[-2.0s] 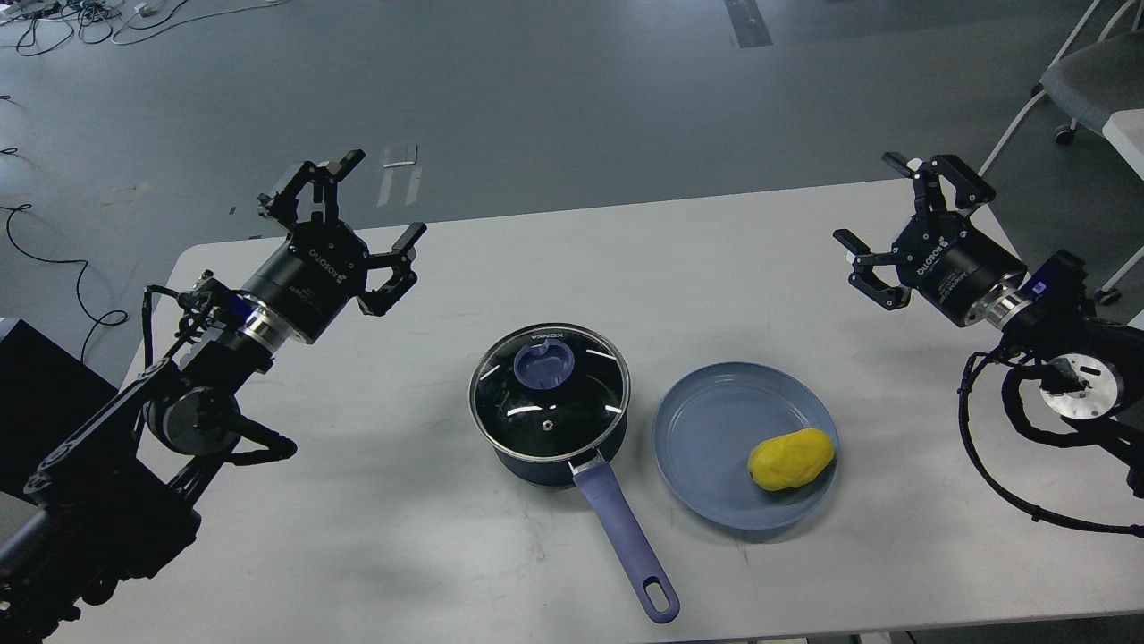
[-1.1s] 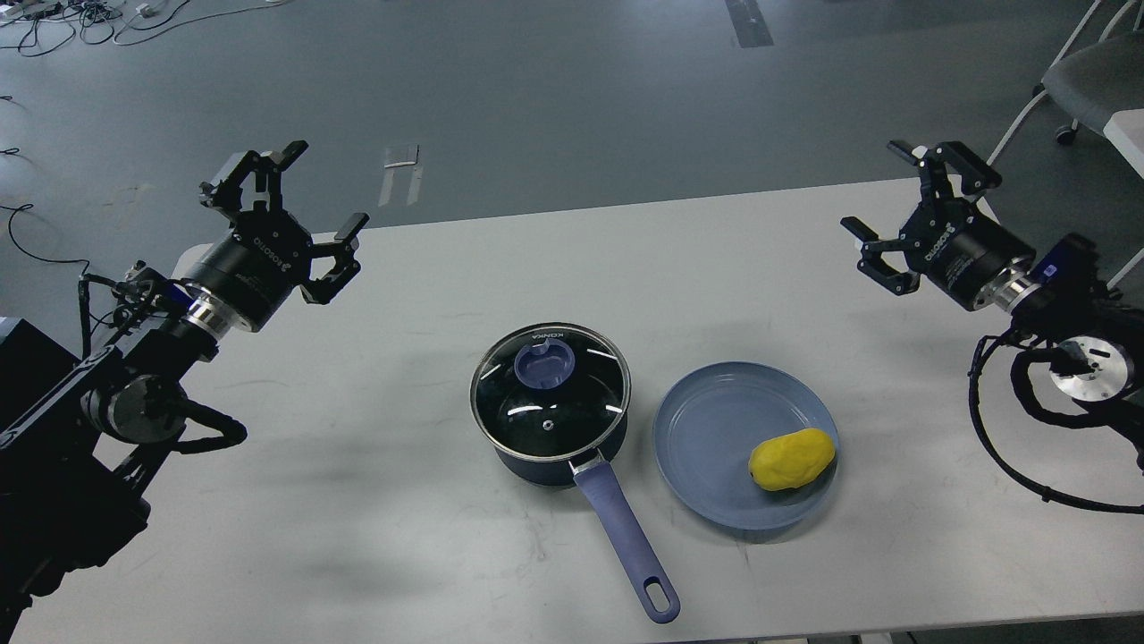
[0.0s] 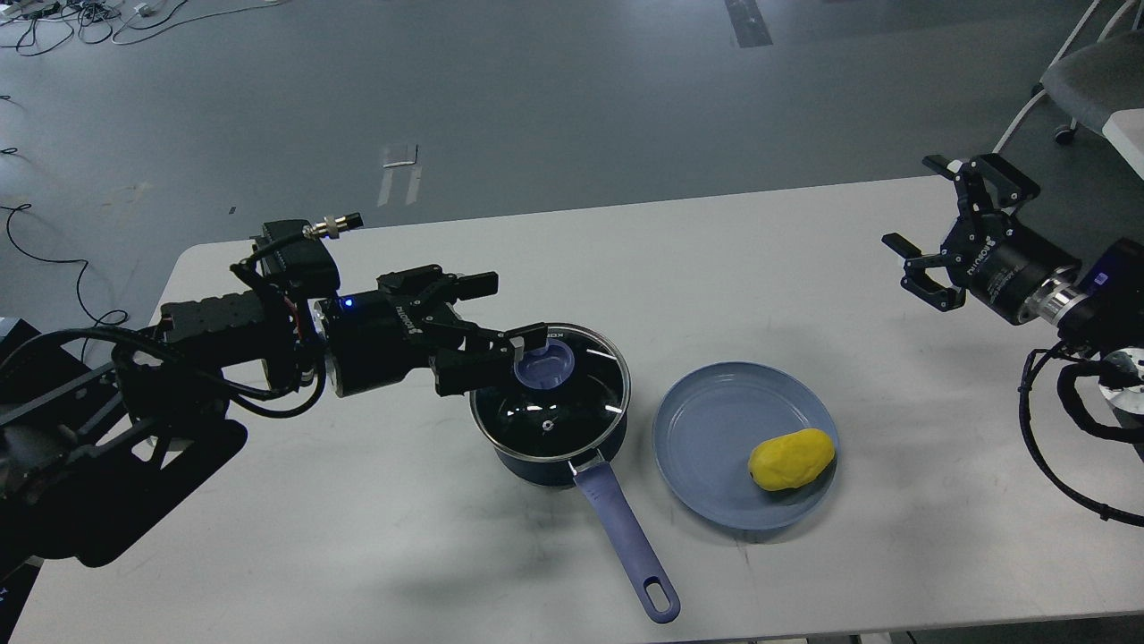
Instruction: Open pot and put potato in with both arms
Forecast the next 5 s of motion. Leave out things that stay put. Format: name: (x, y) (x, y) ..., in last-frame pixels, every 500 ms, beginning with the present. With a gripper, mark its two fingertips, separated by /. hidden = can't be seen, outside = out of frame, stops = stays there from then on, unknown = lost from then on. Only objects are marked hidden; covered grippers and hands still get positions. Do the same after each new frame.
glass lid with blue knob: (549, 392) (549, 392) (549, 392) (549, 392) (549, 391) (550, 386) (441, 384) (366, 412) (336, 431) (332, 442) (332, 445)
robot's left gripper: (551, 345)/(509, 295) (545, 385)/(506, 329) (560, 395)/(522, 338) (572, 404)/(534, 348) (580, 395)/(557, 361) (582, 372)/(569, 353) (456, 349)/(441, 328) (382, 402)/(366, 385) (354, 425)/(330, 404) (353, 444)/(306, 407) (339, 286)/(299, 293)
robot's right gripper: (927, 161)/(885, 234) (921, 166)/(880, 238) (923, 167)/(883, 239) (925, 168)/(884, 241) (919, 170)/(879, 242) (917, 170)/(877, 242) (919, 170)/(878, 242) (917, 171)/(877, 243) (918, 175)/(878, 247) (919, 173)/(880, 245) (889, 111)/(873, 187)

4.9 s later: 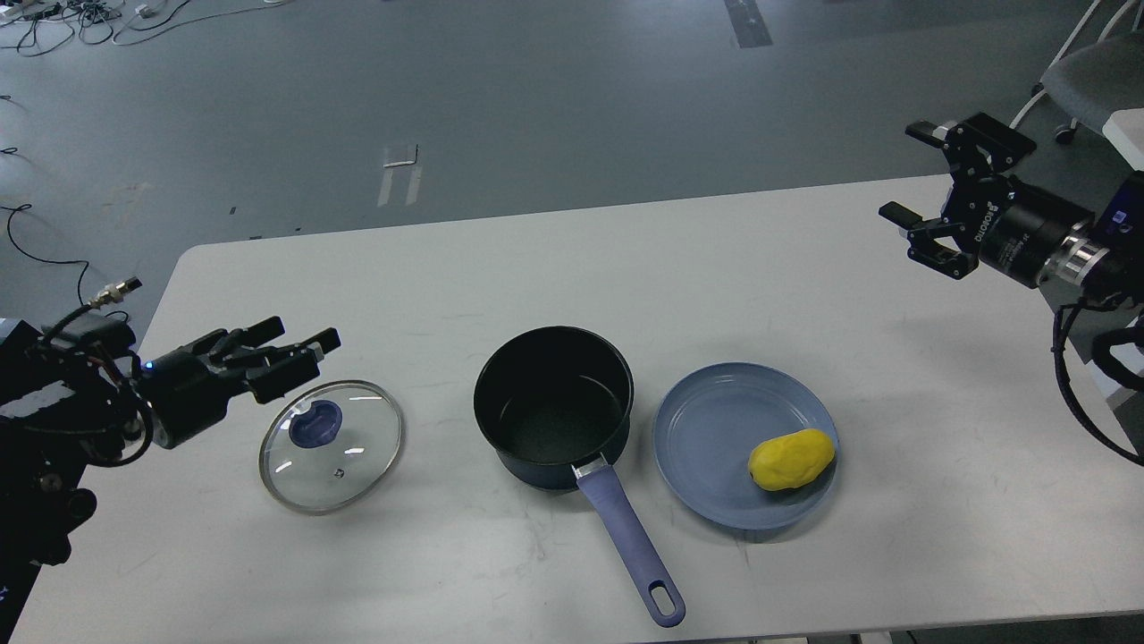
yellow potato: (792, 460) (792, 460) (792, 460) (792, 460) (792, 460) (792, 460) (774, 428) (620, 301) (577, 355) (567, 400) (539, 437)
robot's left gripper: (342, 321)/(295, 315) (291, 132)/(302, 193) (295, 133)/(306, 194) (291, 130)/(303, 193) stops
robot's right gripper: (901, 122)/(878, 199) (732, 253)/(775, 237) (781, 427)/(788, 347) (805, 482)/(793, 400) (801, 492)/(789, 416) (795, 499)/(785, 446) (776, 455)/(773, 439) (618, 318)/(622, 303) (577, 403)/(584, 388) (549, 431)/(583, 379) (529, 308)/(577, 279)

